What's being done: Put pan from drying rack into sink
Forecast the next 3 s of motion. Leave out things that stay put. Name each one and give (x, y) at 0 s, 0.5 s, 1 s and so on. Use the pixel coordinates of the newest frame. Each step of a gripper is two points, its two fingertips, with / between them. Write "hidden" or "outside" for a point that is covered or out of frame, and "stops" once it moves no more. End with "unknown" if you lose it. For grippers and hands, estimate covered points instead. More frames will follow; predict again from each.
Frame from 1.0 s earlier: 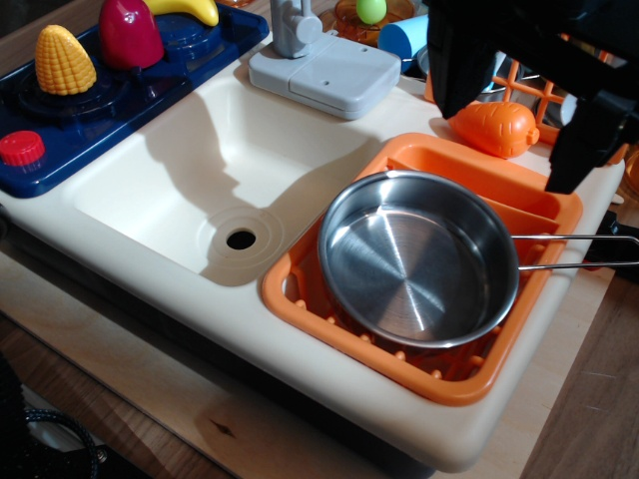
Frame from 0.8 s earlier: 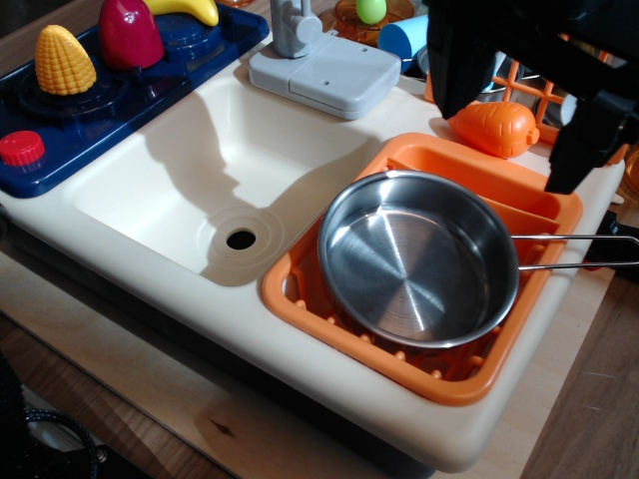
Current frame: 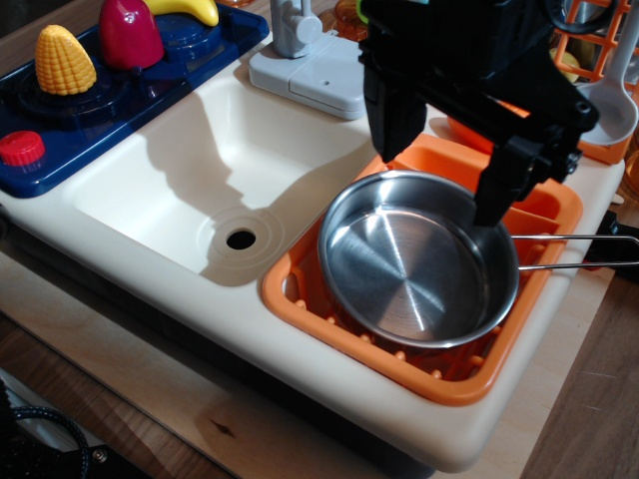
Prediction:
steel pan with wire handle: (425, 259) (425, 259) (425, 259) (424, 258) (417, 252) (361, 216) (248, 171)
orange drying rack: (424, 267) (424, 267) (424, 267) (424, 268) (422, 269) (414, 279) (414, 279)
black robot gripper: (386, 161)/(485, 224) (332, 202)/(422, 263) (290, 210)/(368, 264) (286, 224)/(349, 268) (302, 237)/(327, 251) (266, 180)/(283, 193) (167, 133)/(181, 145)

